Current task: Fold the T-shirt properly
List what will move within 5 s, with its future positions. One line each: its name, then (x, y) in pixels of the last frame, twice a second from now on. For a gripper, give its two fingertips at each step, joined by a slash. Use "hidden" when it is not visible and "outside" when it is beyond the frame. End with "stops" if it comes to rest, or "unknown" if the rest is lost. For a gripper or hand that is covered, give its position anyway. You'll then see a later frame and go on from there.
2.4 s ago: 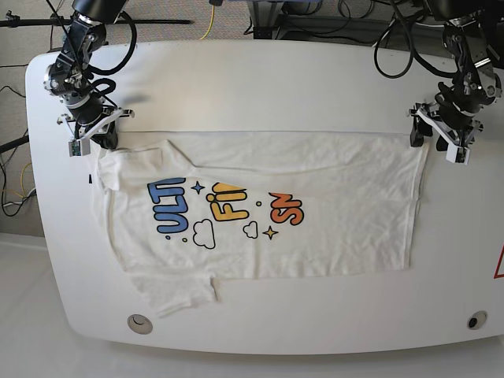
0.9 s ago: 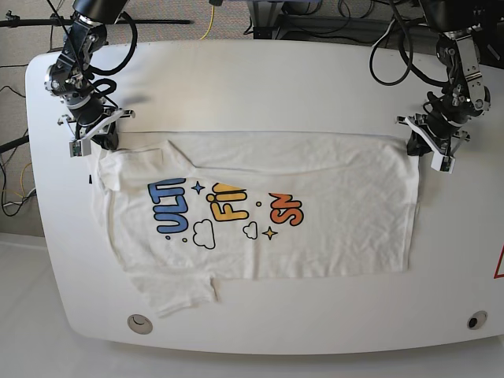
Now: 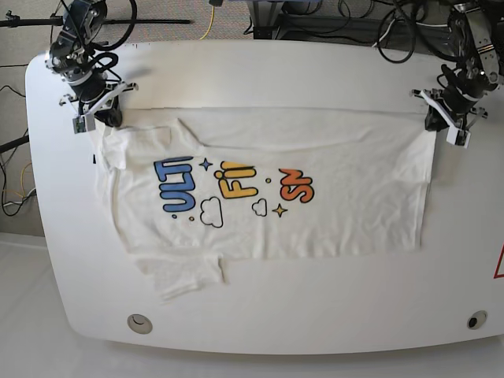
white printed T-shirt: (261, 187) (265, 161) (261, 149) stops
robot's left gripper: (432, 132)/(430, 132) (437, 104)/(436, 104) (435, 94)/(433, 94) (439, 92)/(438, 91) (449, 94)/(437, 89) (450, 99)/(436, 93) (452, 101)/(438, 96) (445, 108)/(431, 103) (446, 104)/(432, 99) (446, 104)/(432, 100) (439, 103)/(424, 98)
robot's right gripper: (116, 125)/(115, 125) (121, 95)/(119, 96) (116, 80)/(115, 80) (114, 81)/(112, 81) (118, 92)/(108, 93) (125, 97)/(100, 102) (125, 110)/(97, 116) (128, 114)/(101, 121) (143, 110)/(122, 116) (146, 114)/(139, 116) (145, 106)/(144, 106)

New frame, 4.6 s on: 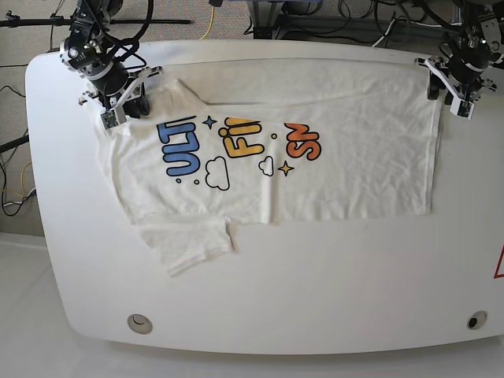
robot's left gripper: (446, 104)/(432, 99) (439, 101)/(424, 97) (439, 100)/(425, 95) (439, 100)/(423, 95) (441, 108)/(425, 102) (451, 124)/(422, 115) (447, 138)/(425, 131) (449, 147)/(422, 139) (475, 158)/(444, 155) (464, 153)/(438, 149) (462, 144)/(434, 139)
robot's right gripper: (146, 114)/(141, 116) (144, 105)/(144, 105) (148, 104)/(143, 106) (144, 111)/(139, 113) (142, 114)/(136, 116) (145, 108)/(134, 111) (143, 118)/(132, 122) (150, 121)/(139, 125) (154, 119)/(143, 124) (151, 117)/(142, 120) (148, 113)/(140, 116)

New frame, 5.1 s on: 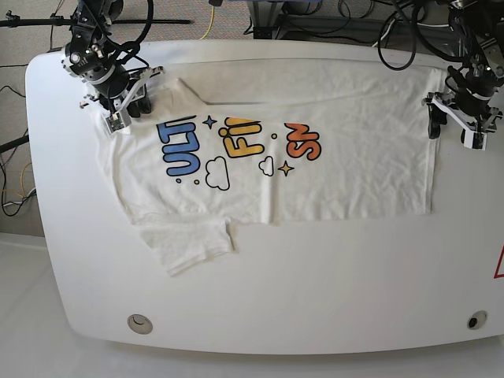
robot's left gripper: (462, 143)/(435, 139) (462, 145)/(435, 141) (453, 151)/(426, 145) (456, 158)/(429, 153) (455, 151)/(428, 147) (453, 152)/(425, 147) (437, 157)/(411, 151) (435, 159)/(409, 154) (437, 156)/(410, 150) (435, 156)/(408, 150) (439, 158)/(412, 152)
robot's right gripper: (148, 113)/(140, 116) (149, 115)/(140, 118) (151, 119)/(141, 122) (154, 118)/(144, 122) (153, 117)/(144, 121) (154, 120)/(144, 123) (149, 129)/(139, 133) (151, 124)/(142, 128) (151, 123)/(142, 126) (153, 121)/(144, 125) (154, 116)/(145, 119)

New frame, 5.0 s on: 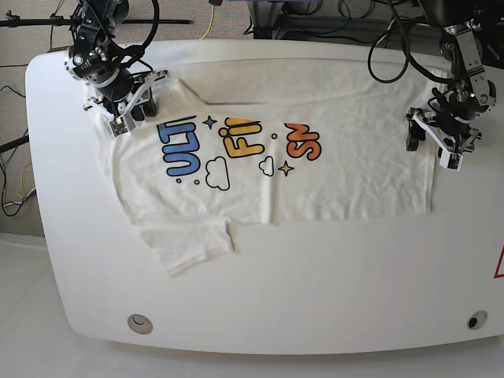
robot's left gripper: (439, 158)/(412, 152) (433, 155)/(406, 149) (451, 192)/(422, 185) (461, 199)/(432, 193) (459, 189)/(431, 183) (468, 184)/(439, 179) (468, 184)/(439, 179) (470, 182)/(443, 178) (465, 194)/(438, 192) (439, 200)/(414, 196) (440, 193)/(415, 191)
robot's right gripper: (154, 116)/(145, 119) (162, 123)/(152, 127) (148, 147)/(138, 151) (133, 182)/(104, 188) (129, 199)/(101, 203) (130, 194)/(105, 195) (126, 195)/(117, 195) (127, 192)/(126, 192) (123, 185)/(122, 186) stops

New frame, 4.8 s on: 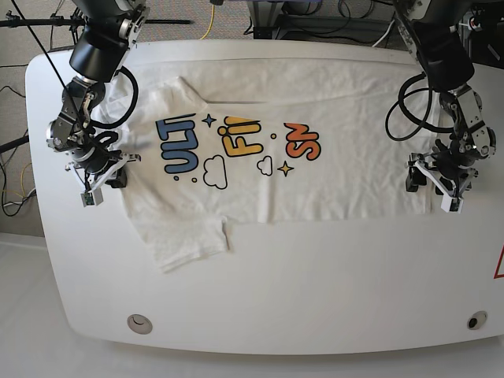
white printed T-shirt: (260, 146) (260, 146) (260, 146) (259, 145) (259, 145) (261, 148) (265, 161) (265, 153) (266, 143) (266, 133) (266, 123)
robot's left gripper: (436, 194)/(411, 191) (450, 189)/(426, 188) (440, 194)/(415, 194) (416, 195)/(415, 195) (416, 194)/(415, 194) (422, 202)/(421, 202) (424, 215)/(423, 215) (439, 217)/(438, 217) (451, 207)/(450, 207) (451, 187)/(450, 187) (446, 162)/(446, 162)
robot's right gripper: (123, 184)/(122, 184) (123, 184)/(122, 184) (123, 184)/(122, 184) (123, 182)/(122, 182) (128, 183)/(127, 184) (124, 190)/(123, 190) (117, 201)/(116, 201) (103, 189)/(102, 190) (96, 173)/(95, 173) (98, 147)/(97, 147) (101, 124)/(100, 124)

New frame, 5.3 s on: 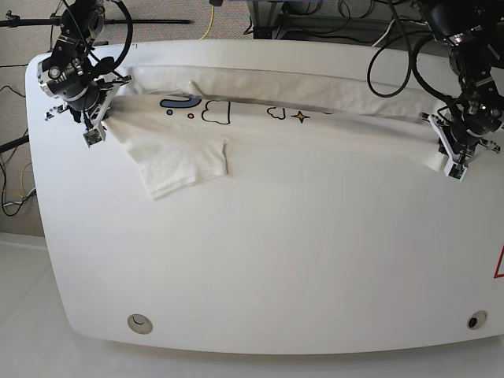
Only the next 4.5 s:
white printed T-shirt: (265, 119) (265, 116) (267, 120) (270, 124) (272, 127) (275, 131) stops
robot's left gripper: (444, 152)/(443, 152) (441, 139)/(441, 139) (443, 145)/(437, 144) (467, 145)/(439, 141) (488, 153)/(459, 147) (494, 170)/(463, 164) (495, 170)/(465, 164) (495, 170)/(465, 164) (494, 163)/(463, 157) (493, 156)/(462, 149)
robot's right gripper: (102, 118)/(101, 118) (112, 106)/(110, 106) (115, 109)/(111, 110) (113, 105)/(90, 111) (97, 133)/(72, 139) (96, 157)/(71, 163) (99, 143)/(74, 149) (111, 170)/(85, 177) (147, 198)/(123, 205) (163, 192)/(140, 197)

